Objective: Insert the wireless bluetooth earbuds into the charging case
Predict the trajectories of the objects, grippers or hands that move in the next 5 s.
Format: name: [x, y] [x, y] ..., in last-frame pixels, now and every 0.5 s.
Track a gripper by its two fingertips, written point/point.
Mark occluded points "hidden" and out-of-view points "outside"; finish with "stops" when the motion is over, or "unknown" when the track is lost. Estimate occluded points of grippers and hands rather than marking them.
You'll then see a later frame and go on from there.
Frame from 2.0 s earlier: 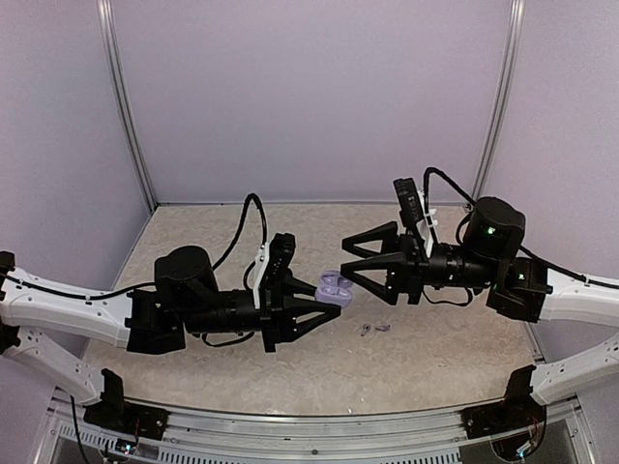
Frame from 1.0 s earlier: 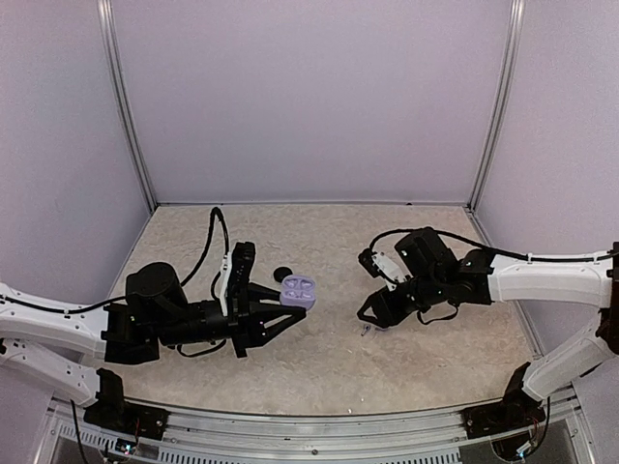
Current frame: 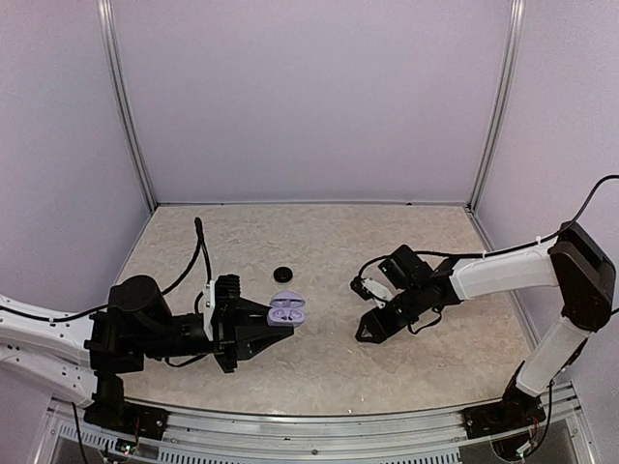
purple charging case: [286, 309] [286, 322] [285, 319] [284, 317] [284, 318] [284, 318] [284, 319] [284, 319] [281, 315] stops
robot's right gripper: [358, 337]/[371, 330] [348, 337]/[359, 331] [358, 337]/[370, 330] [356, 330]/[367, 324] [358, 329]/[366, 323] [352, 325]/[358, 320] [348, 343]/[352, 339] [352, 349]/[357, 342] [374, 344]/[377, 339] [369, 348]/[372, 344] [355, 347]/[358, 342]

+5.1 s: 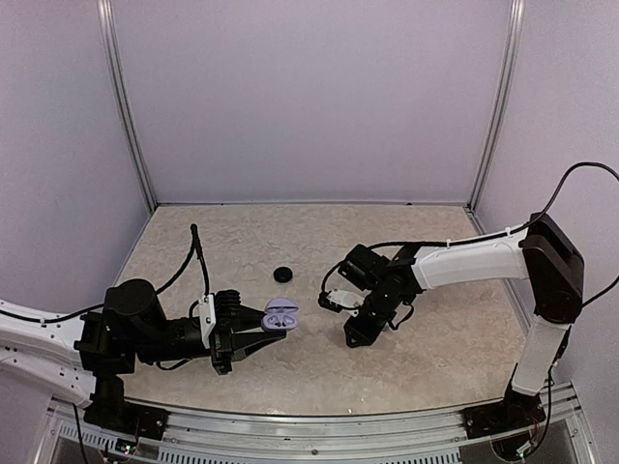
purple charging case: [280, 314] [280, 313] [278, 312] [278, 312] [278, 312] [278, 312] [276, 308] [272, 294] [268, 277] stops
purple earbud: hidden [359, 340] hidden hidden hidden hidden hidden hidden [322, 254] hidden hidden
robot's left gripper: [281, 319]/[284, 332] [281, 318]/[283, 331] [279, 317]/[282, 330] [279, 316]/[282, 329] [279, 316]/[282, 329] [279, 316]/[282, 329] [279, 315]/[282, 328] [273, 298]/[277, 310] [270, 281]/[275, 292] [274, 280]/[279, 291] [276, 278]/[281, 289]
robot's right gripper: [349, 345]/[354, 339] [344, 337]/[353, 323] [349, 345]/[355, 334] [353, 346]/[356, 340] [362, 364]/[366, 357] [362, 368]/[367, 358] [364, 365]/[367, 359] [340, 306]/[344, 300] [321, 245]/[324, 237] [274, 268]/[276, 257] [263, 267]/[266, 256]

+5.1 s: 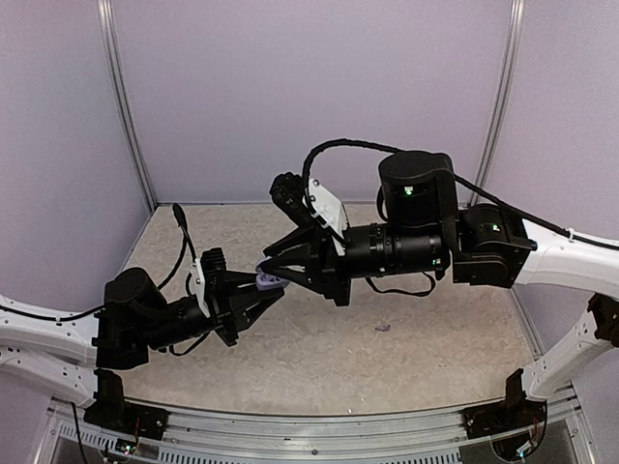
robot's right gripper: [263, 266]/[266, 256] [259, 272]/[262, 262] [262, 276]/[265, 265] [257, 281]/[263, 265] [258, 287]/[266, 261] [271, 278]/[277, 259] [261, 273]/[264, 265] [269, 284]/[274, 265] [366, 252]/[374, 243] [394, 330]/[404, 327] [383, 337]/[394, 335]

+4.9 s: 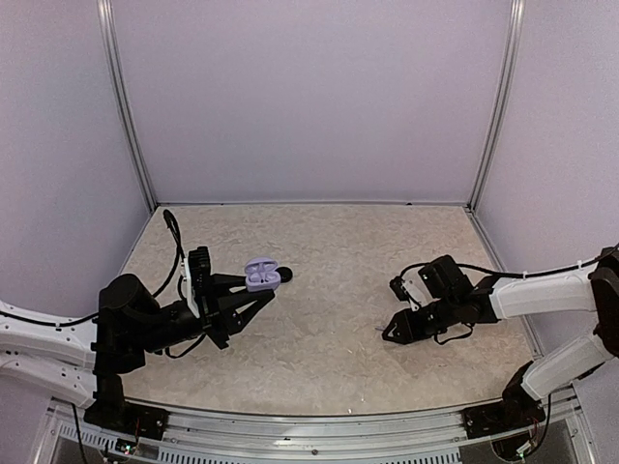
purple charging case: [262, 275] [261, 274] [258, 270] [255, 269] [250, 268] [246, 267] [242, 268] [241, 269] [242, 269] [244, 269] [250, 277]
purple earbud: [254, 277] [253, 276] [251, 274] [248, 273] [242, 272] [238, 271] [234, 272] [233, 273] [234, 273] [236, 272] [241, 281]
robot's left gripper: [267, 280]/[271, 291] [266, 279]/[270, 289] [263, 276]/[267, 286] [260, 275]/[264, 285] [255, 273]/[259, 283] [252, 273]/[256, 283] [247, 275]/[251, 285] [247, 275]/[252, 285] [248, 275]/[252, 286] [250, 274]/[254, 284] [259, 291]/[260, 303]
robot's right gripper: [384, 335]/[394, 334] [373, 328]/[384, 325] [365, 326]/[373, 322] [359, 334]/[363, 331] [348, 376]/[351, 371] [345, 386]/[350, 376] [345, 388]/[349, 377] [349, 387]/[353, 378] [351, 384]/[353, 378] [322, 324]/[325, 318] [323, 261]/[325, 252]

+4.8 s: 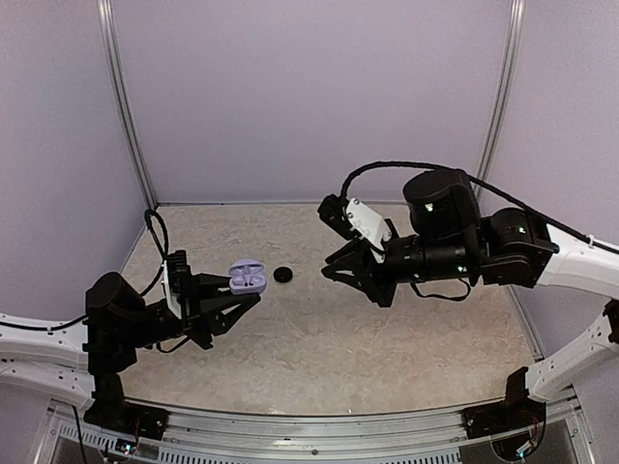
purple earbud: hidden [288, 255] [276, 260] [262, 266] [258, 265] [254, 266] [251, 268] [254, 271] stops
robot's right gripper: [324, 272]/[327, 265] [301, 257]/[303, 246] [274, 266]/[275, 256] [261, 273]/[262, 263] [257, 271]/[259, 261] [250, 273]/[252, 264] [247, 277]/[251, 263] [248, 284]/[253, 259] [260, 276]/[265, 248] [263, 276]/[277, 231] [253, 292]/[276, 231]

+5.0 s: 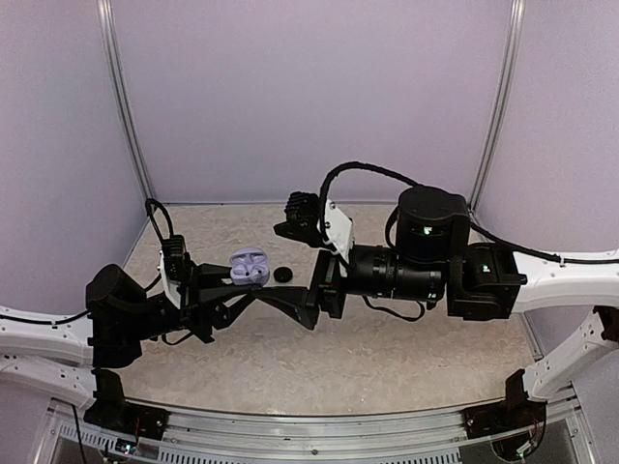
robot's right gripper: [254, 292]/[276, 231] [252, 286]/[278, 229] [254, 284]/[280, 229] [256, 283]/[283, 229] [262, 278]/[290, 224] [264, 275]/[292, 222] [264, 274]/[293, 221] [266, 269]/[297, 218] [270, 280]/[295, 227] [258, 282]/[283, 230] [258, 276]/[285, 226]

